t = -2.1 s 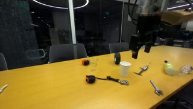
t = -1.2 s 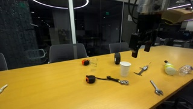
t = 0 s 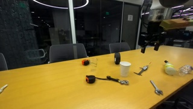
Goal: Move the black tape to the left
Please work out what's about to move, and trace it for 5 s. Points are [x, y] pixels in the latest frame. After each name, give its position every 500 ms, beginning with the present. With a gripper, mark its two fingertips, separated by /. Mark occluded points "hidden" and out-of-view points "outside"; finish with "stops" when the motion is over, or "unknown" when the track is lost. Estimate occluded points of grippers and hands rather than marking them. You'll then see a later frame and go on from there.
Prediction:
gripper: [155, 50]/[143, 53] [154, 52]/[142, 54] [143, 51]/[134, 52] [137, 54]/[129, 55] [131, 52]/[124, 53] [126, 51]/[120, 52] [126, 55]/[119, 55] [123, 54]/[116, 54] [122, 54]/[115, 54] [121, 57]/[116, 57] [121, 58]/[117, 58]

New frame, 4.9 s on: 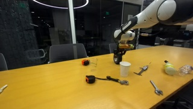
black tape roll: [118, 58] [119, 56] [115, 49] [99, 52] [83, 55] [70, 70] [63, 88] [63, 98] stops
gripper: [121, 58]/[117, 58] [123, 56]/[119, 56] [119, 47]/[115, 47] [108, 43]/[103, 44] [89, 50]/[83, 50] [77, 67]/[70, 68] [70, 85]/[62, 89] [70, 93]/[62, 100] [70, 92]/[61, 99] [70, 86]/[55, 97] [72, 77]/[57, 86]

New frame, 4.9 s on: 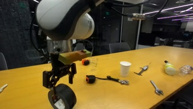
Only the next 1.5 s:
gripper: [70, 83]/[55, 93] [86, 54]/[73, 58] [120, 39]/[108, 42] [170, 43]/[153, 47]

